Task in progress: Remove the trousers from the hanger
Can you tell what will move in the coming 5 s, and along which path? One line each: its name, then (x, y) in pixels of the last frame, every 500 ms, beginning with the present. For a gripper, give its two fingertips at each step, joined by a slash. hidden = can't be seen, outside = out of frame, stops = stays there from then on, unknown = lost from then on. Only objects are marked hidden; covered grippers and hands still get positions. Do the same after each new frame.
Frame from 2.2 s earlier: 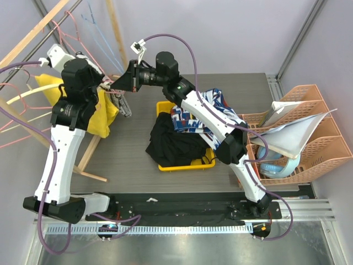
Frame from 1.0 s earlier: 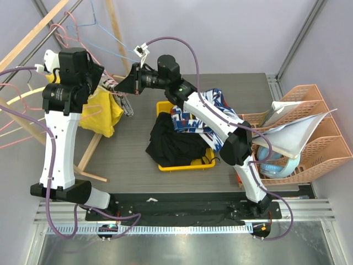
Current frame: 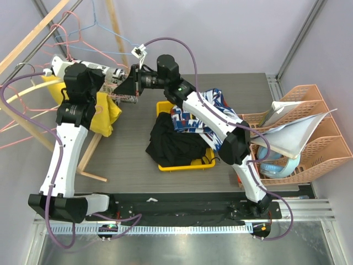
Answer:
yellow trousers: (85, 104) (67, 93) (86, 93) (120, 112) (137, 123) (139, 128) (143, 130) (146, 132) (150, 129) (153, 123) (153, 118)
newspaper-print trousers: (106, 81) (100, 82) (107, 79) (121, 83) (119, 83) (100, 83) (102, 81) (96, 81) (103, 87) (108, 88) (104, 86)
pink wire hanger: (76, 72) (72, 67) (85, 65) (107, 72) (119, 74) (117, 76) (117, 76) (122, 77) (129, 76) (134, 77) (137, 80)
pink wire hanger: (85, 55) (83, 55) (85, 54) (93, 55) (93, 55) (83, 55) (85, 55) (82, 55) (88, 55) (90, 56) (86, 55)
robot's left gripper: (99, 70)/(99, 70) (96, 71)/(96, 71) (102, 70)/(102, 70) (124, 74)/(124, 74) (143, 85)/(143, 85) (141, 82)/(141, 82) (139, 77)/(139, 77) (142, 79)/(142, 79) (150, 76)/(150, 76) (154, 78)/(154, 78) (155, 78)/(155, 78)
robot's right gripper: (114, 92)/(114, 92) (110, 96)/(110, 96) (111, 99)/(111, 99) (131, 104)/(131, 104) (149, 118)/(149, 118) (172, 137)/(181, 126) (161, 145)/(174, 130) (159, 136)/(172, 121) (156, 125)/(167, 116) (154, 119)/(163, 112) (156, 108)/(157, 108)

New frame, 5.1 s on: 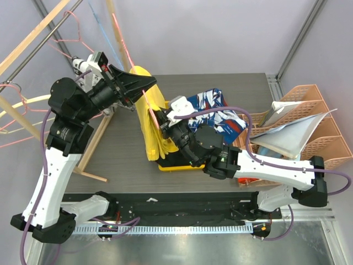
yellow trousers: (153, 117) (152, 101) (160, 80) (167, 96) (172, 117) (176, 125) (181, 121) (183, 120) (182, 116) (178, 104) (177, 94)
newspaper-print trousers: (104, 86) (103, 78) (92, 78) (95, 78) (96, 79) (103, 84) (100, 81) (98, 83) (106, 82) (108, 83) (107, 85)
pink wire hanger: (137, 81) (130, 96) (122, 103) (123, 105) (127, 104) (136, 100) (136, 100) (136, 99) (134, 101) (126, 105) (117, 107)
robot's left gripper: (154, 78)/(154, 78) (142, 103)/(142, 103) (142, 118)/(142, 118) (133, 124)/(133, 124) (134, 111)/(134, 111) (140, 106)/(140, 106) (142, 105)/(142, 105) (143, 104)/(143, 104) (141, 103)/(141, 103) (133, 115)/(133, 115) (120, 112)/(120, 112)
robot's right gripper: (155, 107)/(156, 107) (161, 72)/(162, 71) (182, 19)/(183, 19) (206, 3)/(207, 3) (211, 92)/(212, 92) (185, 118)/(200, 116) (164, 133)/(178, 121) (150, 126)/(155, 120) (155, 111)/(156, 111) (167, 65)/(167, 65) (185, 72)/(185, 72)

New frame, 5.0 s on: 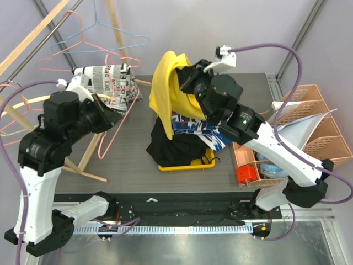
yellow trousers: (175, 91) (193, 124) (185, 125) (186, 122) stops
newspaper-print trousers: (108, 86) (99, 80) (98, 82) (100, 81) (95, 81) (107, 84) (100, 81) (95, 82) (103, 84) (92, 81) (105, 85)
pink wire hanger: (116, 109) (127, 85) (110, 77) (105, 77) (102, 77) (95, 76) (86, 75) (109, 71) (119, 73) (103, 78) (79, 74)
robot's left gripper: (120, 116)/(120, 116) (128, 97)/(128, 97) (115, 83)/(115, 83) (110, 83)/(110, 83) (108, 88)/(108, 88) (108, 86)/(108, 86) (111, 93)/(116, 87) (112, 100)/(117, 97) (100, 142)/(104, 145) (101, 162)/(106, 161) (100, 162)/(105, 160)
robot's right gripper: (180, 66)/(181, 66) (194, 102)/(195, 102) (171, 115)/(190, 111) (106, 157)/(124, 134) (100, 137)/(112, 125) (103, 122)/(106, 119) (115, 115)/(115, 114) (153, 96)/(153, 95) (166, 99)/(166, 98) (144, 93)/(145, 92) (123, 88)/(124, 88)

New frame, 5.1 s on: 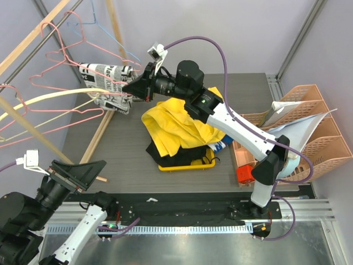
newspaper-print trousers: (107, 86) (91, 82) (103, 84) (102, 83) (99, 83) (108, 85) (100, 83) (97, 83) (99, 84) (107, 89) (115, 93)
pink wire hanger: (74, 73) (68, 75) (83, 77) (80, 69) (71, 68) (64, 73) (60, 87) (57, 96) (57, 99) stops
pink wire hanger: (88, 56) (81, 54) (86, 56) (85, 55) (84, 54) (89, 56) (86, 56) (85, 57) (86, 57) (89, 58) (90, 59)
robot's left gripper: (100, 162)/(105, 159) (102, 160)/(107, 157) (104, 159)/(110, 155) (109, 156)/(117, 151) (111, 155)/(119, 151) (113, 154)/(121, 150) (113, 152)/(122, 149) (105, 80)/(115, 75) (104, 52)/(116, 44) (94, 52)/(106, 41) (98, 51)/(109, 40)
robot's right gripper: (123, 88)/(123, 88) (122, 90)/(122, 90) (136, 88)/(137, 87) (131, 86)/(131, 86) (121, 79)/(121, 79) (118, 87)/(118, 87) (106, 104)/(106, 104) (109, 118)/(109, 117) (129, 114)/(136, 107) (127, 82)/(136, 74) (124, 79)/(124, 79)

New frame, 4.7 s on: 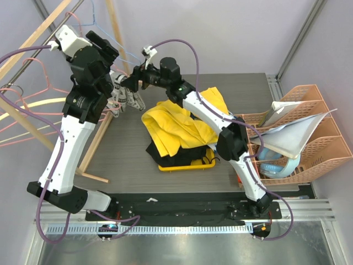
newspaper-print trousers: (115, 92) (115, 94) (116, 94) (118, 96) (102, 82) (96, 79) (121, 97) (135, 124) (145, 127) (155, 130) (155, 129)
pink wire hanger: (90, 59) (90, 59) (90, 59) (91, 58) (92, 51) (94, 50) (104, 60) (120, 72) (128, 77) (137, 82) (140, 82)
robot's left gripper: (93, 52)/(105, 41) (99, 50)/(108, 39) (93, 61)/(98, 49) (102, 55)/(105, 50) (109, 47)/(109, 47) (109, 50)/(109, 50) (126, 55)/(126, 55) (140, 70)/(140, 70) (149, 78)/(149, 78) (153, 79)/(153, 79) (156, 78)/(156, 78)
robot's right gripper: (122, 83)/(130, 76) (123, 80)/(123, 80) (123, 82)/(123, 82) (124, 84)/(124, 84) (121, 85)/(121, 85) (119, 87)/(120, 87) (136, 95)/(137, 94) (159, 120)/(166, 111) (167, 143)/(178, 129) (169, 139)/(180, 125) (167, 138)/(177, 124)

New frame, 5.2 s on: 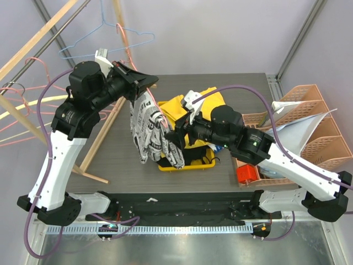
newspaper-print trousers: (153, 129) (157, 127) (156, 127) (155, 125) (153, 123) (165, 96) (174, 71) (195, 87) (186, 119) (184, 119) (183, 119)
pink wire hanger: (141, 82) (142, 83) (143, 83) (144, 83) (144, 86) (139, 88) (136, 98) (133, 96) (127, 87) (125, 83) (125, 85)
robot's left gripper: (156, 78)/(156, 78) (158, 79)/(158, 79) (159, 79)/(159, 79) (160, 79)/(160, 79) (159, 81)/(159, 81) (145, 92)/(145, 92) (144, 106)/(144, 106) (141, 101)/(141, 101) (134, 90)/(134, 90) stops
robot's right gripper: (165, 135)/(175, 122) (163, 131)/(173, 120) (162, 128)/(171, 117) (159, 125)/(168, 116) (161, 112)/(161, 111) (172, 62)/(173, 62) (177, 14)/(178, 14) (210, 47)/(211, 47) (190, 87)/(191, 87) (176, 108)/(191, 103) (154, 132)/(173, 113)

